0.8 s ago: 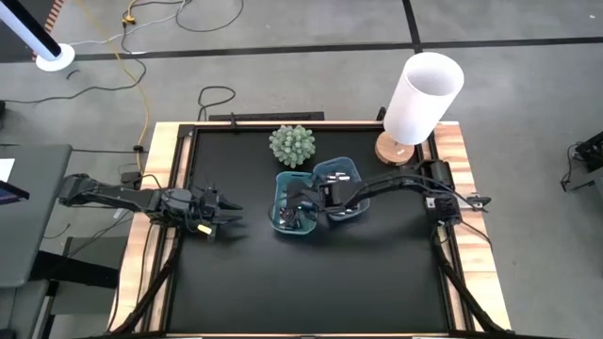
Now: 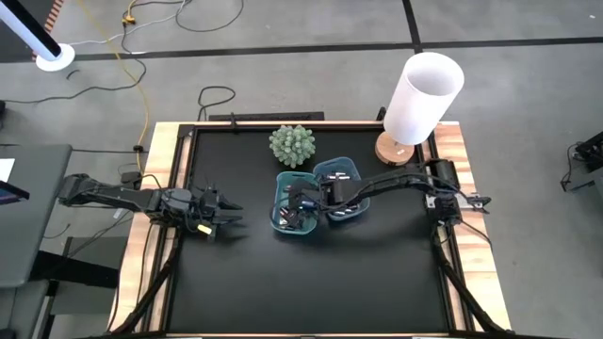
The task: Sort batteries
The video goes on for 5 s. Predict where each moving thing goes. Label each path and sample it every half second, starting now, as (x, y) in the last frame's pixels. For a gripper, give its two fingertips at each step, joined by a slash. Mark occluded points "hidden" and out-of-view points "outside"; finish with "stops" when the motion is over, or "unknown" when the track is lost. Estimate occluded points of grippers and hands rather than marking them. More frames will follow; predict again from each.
left gripper: (243, 208)/(242, 218) (243, 208)/(242, 218) (242, 205)/(241, 215) (236, 199)/(236, 209) stops
right gripper: (284, 197)/(284, 206) (322, 226)/(324, 235) (341, 253)/(344, 262) (343, 260)/(347, 269) (342, 256)/(346, 266) (342, 237)/(341, 247) (345, 219)/(345, 231) (356, 201)/(356, 212) (364, 193)/(366, 203) (372, 192)/(373, 202) (376, 193)/(376, 203)

